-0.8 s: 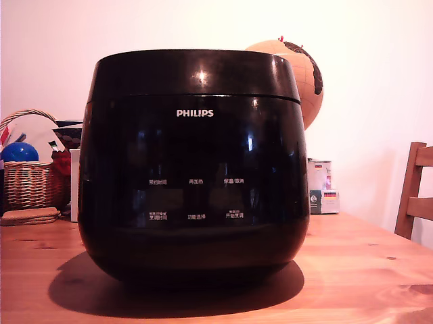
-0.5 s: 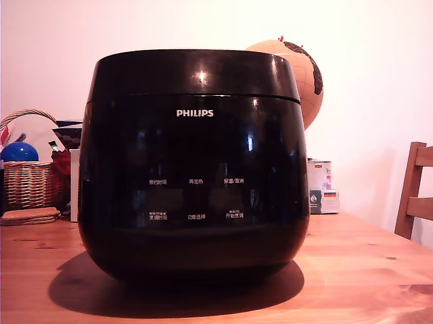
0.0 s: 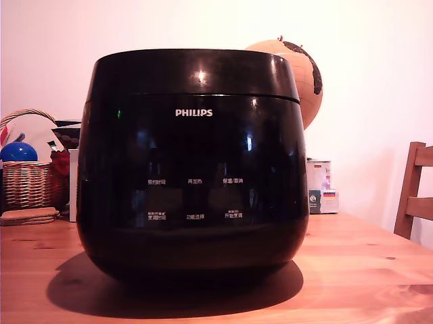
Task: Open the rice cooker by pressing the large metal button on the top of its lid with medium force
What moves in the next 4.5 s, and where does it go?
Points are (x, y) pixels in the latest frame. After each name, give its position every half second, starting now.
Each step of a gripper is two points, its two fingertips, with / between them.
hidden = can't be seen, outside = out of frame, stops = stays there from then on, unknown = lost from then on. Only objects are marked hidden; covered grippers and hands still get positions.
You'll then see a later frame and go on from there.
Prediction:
black rice cooker lid: (194, 74) (194, 74) (194, 74) (194, 74) (194, 73) (194, 69) (193, 64) (193, 59) (194, 50) (195, 45)
black robot gripper: outside outside outside (189, 42)/(188, 44) (211, 48)/(209, 50) (200, 39)/(198, 41) (190, 31)/(188, 33) (165, 24)/(163, 26) (83, 21)/(81, 23) (34, 19)/(32, 22)

